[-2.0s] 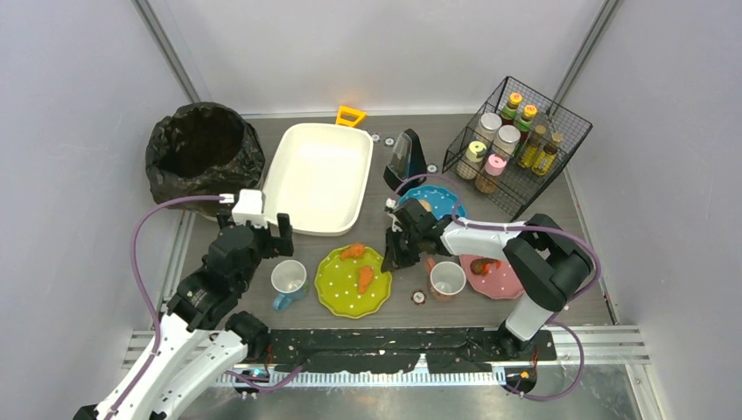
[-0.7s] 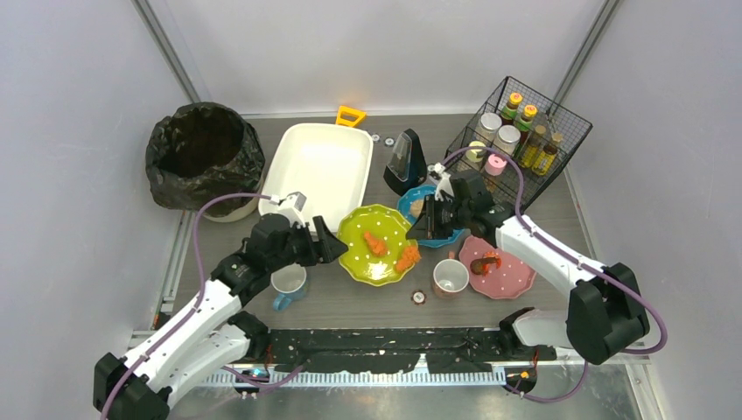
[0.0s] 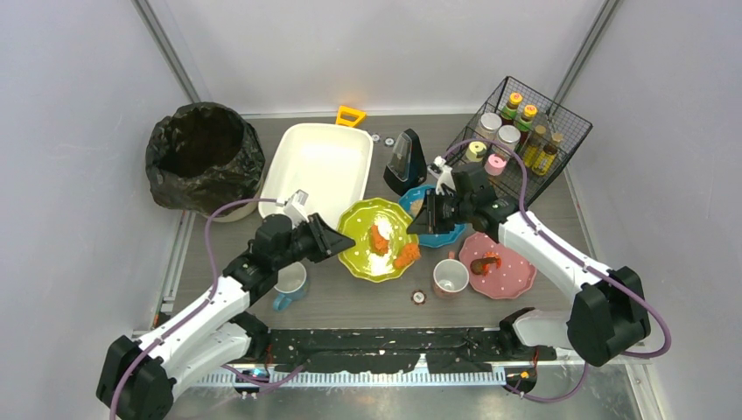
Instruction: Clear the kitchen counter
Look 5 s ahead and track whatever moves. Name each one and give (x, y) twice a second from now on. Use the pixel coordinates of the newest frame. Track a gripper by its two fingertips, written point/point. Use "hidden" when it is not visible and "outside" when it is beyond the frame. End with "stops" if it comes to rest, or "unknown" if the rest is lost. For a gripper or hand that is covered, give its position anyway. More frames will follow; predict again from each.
green dotted plate: (378, 240) (377, 248) (371, 213) (326, 146) (248, 125) (201, 132) (170, 131) (179, 115) (194, 102) (291, 132) (321, 158)
orange drumstick-shaped food: (378, 239) (379, 247) (373, 213) (328, 145) (250, 122) (208, 129) (183, 132) hidden hidden hidden hidden
orange fried food piece: (406, 255) (406, 264) (405, 224) (363, 144) (278, 110) (229, 119) (202, 128) hidden hidden hidden hidden
robot's left gripper: (349, 243)/(353, 241) (348, 247)/(351, 244) (342, 220)/(345, 216) (305, 160)/(306, 154) (227, 150)/(226, 144) (175, 158)/(174, 151) (148, 153)/(152, 147) (144, 113)/(153, 110) (162, 113)/(169, 108) (263, 138)/(267, 133) (296, 164)/(301, 160)
robot's right gripper: (410, 230)/(411, 230) (409, 205)/(423, 205) (445, 176)/(474, 172) (503, 195)/(543, 195) (526, 214)/(568, 218) (529, 221)/(571, 226) (523, 220)/(564, 226) (521, 219)/(562, 225) stops

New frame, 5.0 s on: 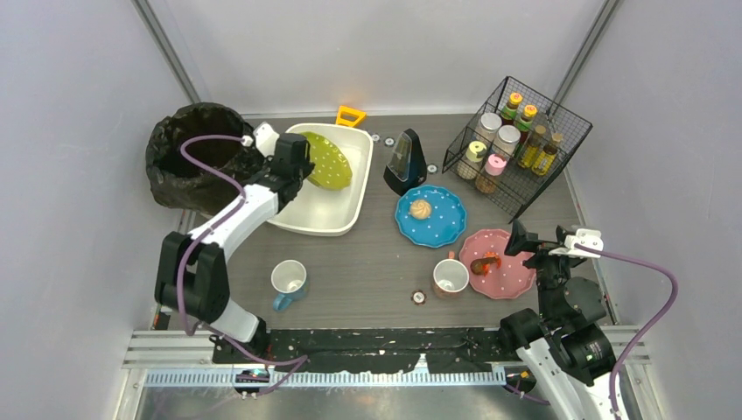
blue dotted plate: (431, 216) (431, 216) (431, 216) (431, 216) (431, 216) (431, 216) (431, 216) (431, 216) (428, 217) (419, 220) (411, 222)
round beige bun: (421, 209) (421, 209) (421, 209) (421, 209) (421, 209) (421, 209) (421, 209) (421, 209) (418, 210) (408, 214) (399, 217)
robot's left gripper: (299, 164)/(303, 160) (311, 163)/(316, 159) (313, 169)/(323, 159) (310, 183)/(330, 169) (305, 180)/(331, 165) (299, 169)/(329, 156) (297, 188)/(330, 179) (266, 211)/(302, 210) (253, 221)/(291, 222) (254, 221)/(291, 223) (287, 228)/(318, 225)
robot's right gripper: (516, 220)/(556, 225) (515, 220)/(556, 225) (515, 220)/(555, 225) (515, 220)/(555, 225) (514, 220)/(554, 224) (509, 217)/(549, 217) (463, 211)/(496, 211) (441, 217)/(472, 219) (452, 214)/(471, 218) (451, 214)/(454, 215) (445, 221)/(446, 221)

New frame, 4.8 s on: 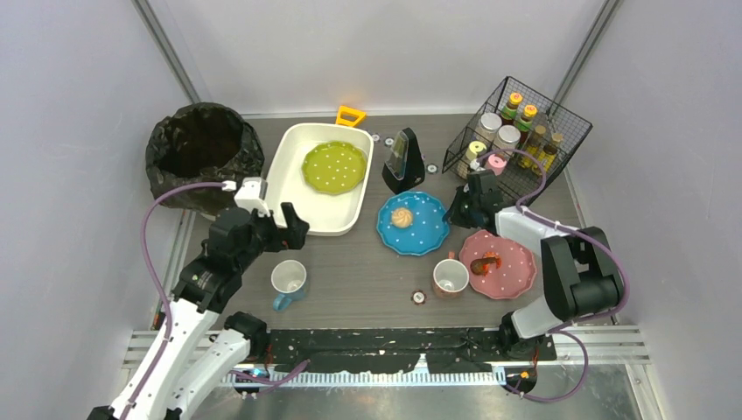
blue dotted plate: (413, 223) (407, 221) (403, 220) (402, 220) (402, 219) (358, 185) (311, 148) (260, 119) (194, 130) (175, 130) (174, 119)
round beige bun: (401, 217) (395, 216) (391, 213) (389, 213) (393, 214) (348, 181) (302, 147) (251, 120) (188, 131) (193, 139) (231, 154)
robot's left gripper: (273, 224)/(307, 224) (310, 236)/(337, 229) (332, 234)/(356, 225) (357, 228)/(371, 221) (374, 219)/(378, 217) (366, 222)/(369, 219) (332, 168)/(335, 164) (235, 141)/(236, 135) (176, 152)/(176, 145) (151, 143)/(157, 137) (144, 125)/(152, 121)
robot's right gripper: (445, 219)/(446, 219) (442, 218)/(443, 219) (438, 213)/(439, 214) (437, 213)/(438, 213) (438, 211)/(439, 212) (455, 186)/(485, 187) (523, 193)/(563, 201) (525, 208)/(567, 215) (524, 215)/(566, 221) stops

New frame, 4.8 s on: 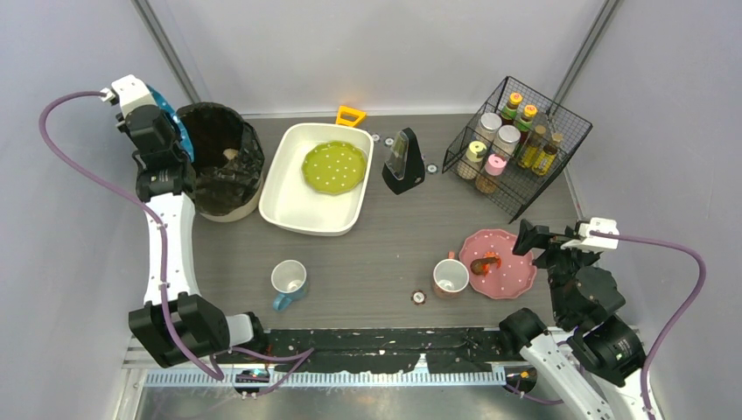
blue dotted plate: (169, 124) (184, 107) (232, 104) (304, 130) (323, 155) (328, 158) (333, 162) stops
robot's left gripper: (141, 129)/(149, 125) (157, 112)/(166, 109) (200, 105)/(207, 101) (281, 135)/(287, 131) (302, 153)/(308, 150) (310, 153)/(316, 150) (309, 160)/(324, 150) (308, 177)/(334, 165) (306, 176)/(334, 168) (308, 179)/(333, 171) (316, 188)/(338, 178)

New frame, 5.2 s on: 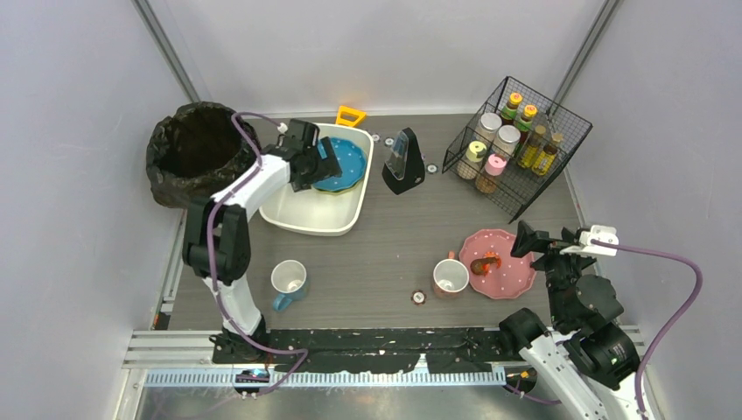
pink dotted plate: (497, 263) (497, 263) (497, 263) (497, 263) (485, 254) (452, 232) (430, 220) (419, 219) (417, 218) stops
brown and red food scraps: (485, 266) (485, 266) (485, 266) (485, 266) (473, 255) (440, 235) (419, 224) (410, 227) stops
black wire rack with bottles: (516, 146) (516, 146) (516, 146) (516, 146) (515, 145) (512, 140) (508, 135) stops
robot's left gripper: (311, 185)/(338, 173) (298, 182)/(331, 177) (261, 208)/(297, 210) (253, 215)/(290, 217) (251, 214)/(288, 216) (250, 214)/(287, 216) (260, 215)/(297, 216) (300, 218)/(329, 214) (342, 219)/(366, 214) (370, 215)/(387, 209) (389, 210)/(393, 208)
robot's right gripper: (521, 220)/(562, 226) (486, 215)/(524, 221) (516, 237)/(544, 261) (511, 267)/(530, 296) (502, 260)/(516, 280) (473, 243)/(480, 250) (457, 234)/(458, 235) (451, 231)/(452, 231) (451, 229)/(452, 230) (449, 221)/(450, 222) (448, 223)/(449, 224)

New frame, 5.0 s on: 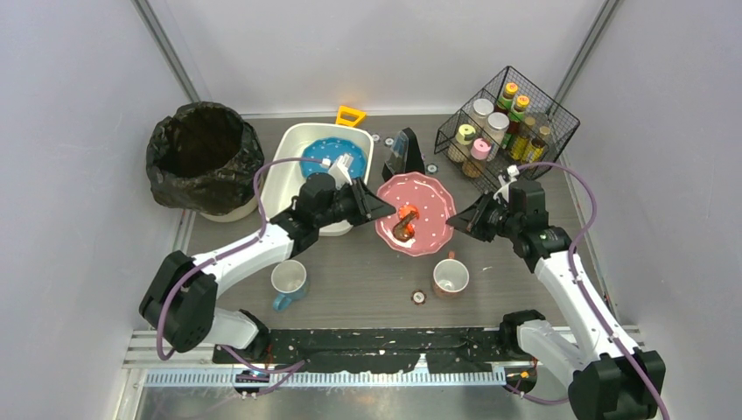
pink dotted plate: (415, 215) (400, 210) (355, 161) (285, 124) (205, 120) (175, 131) (181, 131) (182, 123) (208, 109) (256, 116) (304, 143)
brown and red food scraps: (405, 225) (392, 221) (354, 178) (291, 139) (220, 130) (190, 138) hidden hidden hidden hidden hidden
robot's left gripper: (389, 210)/(393, 208) (377, 213)/(381, 210) (329, 165)/(333, 161) (264, 139)/(266, 133) (187, 142)/(187, 134) (161, 153)/(164, 145) (159, 137)/(167, 133) (159, 125)/(168, 123) (168, 113)/(176, 109) (252, 114)/(258, 111) (288, 140)/(294, 136)
robot's right gripper: (449, 222)/(450, 223) (458, 193)/(484, 201) (516, 196)/(553, 208) (524, 207)/(562, 221) (524, 214)/(562, 227) (519, 218)/(557, 229) stops

